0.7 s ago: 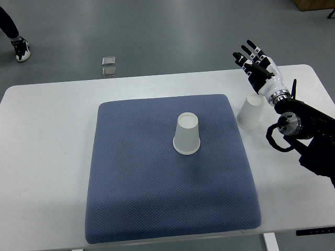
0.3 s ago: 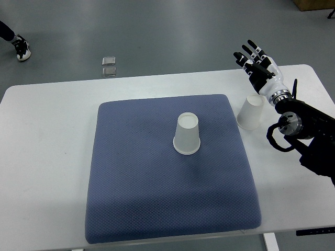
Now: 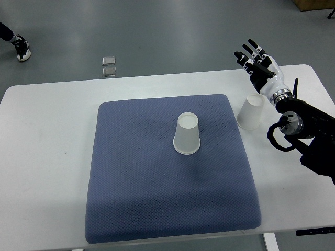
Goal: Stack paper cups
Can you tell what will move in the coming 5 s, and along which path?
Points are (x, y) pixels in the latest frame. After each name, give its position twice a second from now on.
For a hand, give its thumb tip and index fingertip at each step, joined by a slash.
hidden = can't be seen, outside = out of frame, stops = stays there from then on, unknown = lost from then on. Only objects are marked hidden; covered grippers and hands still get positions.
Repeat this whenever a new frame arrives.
white and black robot hand: (247, 64)/(250, 40) (249, 61)/(252, 37) (251, 58)/(254, 33) outside outside outside (274, 96)/(245, 72) (266, 109)/(240, 87) (262, 118)/(236, 97) (258, 119)/(238, 104) (253, 120)/(242, 112)

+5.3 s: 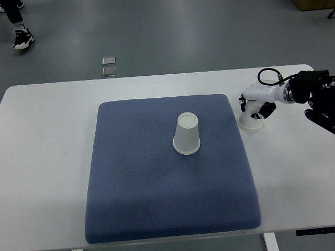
white paper cup: (253, 111) (238, 92) (203, 77) (182, 91) (184, 102) (187, 105) (188, 110) (188, 114) (188, 119) (187, 128) (187, 131)
white and black robot hand: (252, 116)/(243, 110) (239, 96)/(229, 91) (204, 80)/(191, 77) (184, 95)/(169, 92) (186, 106)/(172, 104) (189, 109)/(176, 107) (193, 110)/(179, 106) (196, 109)/(180, 103) (200, 108)/(182, 100) (201, 94)/(183, 84) (205, 59)/(196, 39)

